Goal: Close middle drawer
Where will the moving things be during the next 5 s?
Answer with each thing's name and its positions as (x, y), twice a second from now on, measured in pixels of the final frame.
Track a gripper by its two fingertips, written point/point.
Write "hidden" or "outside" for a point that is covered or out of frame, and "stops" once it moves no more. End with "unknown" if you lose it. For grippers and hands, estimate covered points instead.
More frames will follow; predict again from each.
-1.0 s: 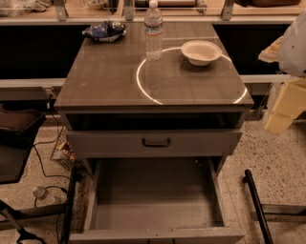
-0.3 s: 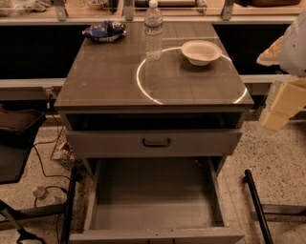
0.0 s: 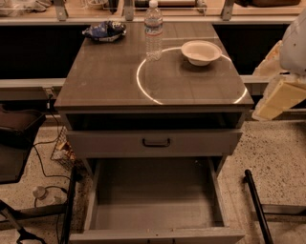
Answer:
robot gripper: (253, 75)/(255, 117) (253, 84)/(256, 100) (252, 112)/(255, 119) (250, 149)/(253, 156) (248, 185)/(252, 193) (241, 228)/(245, 236) (238, 238)/(242, 242) (236, 239)/(240, 242) outside outside outside

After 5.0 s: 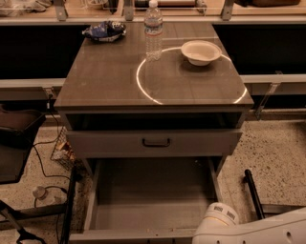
gray drawer with black handle: (156, 204) (156, 204) (156, 204) (156, 204) (156, 198) (156, 193) (156, 188) (156, 183) (156, 176) (155, 168) (155, 160)
robot gripper: outside outside (199, 236)/(203, 239) (191, 234)/(195, 237) (187, 228)/(191, 231) (184, 221)/(188, 224) (183, 214)/(187, 217) (184, 208)/(188, 211) (186, 201)/(190, 203) (186, 189)/(190, 192) (186, 178)/(190, 181)

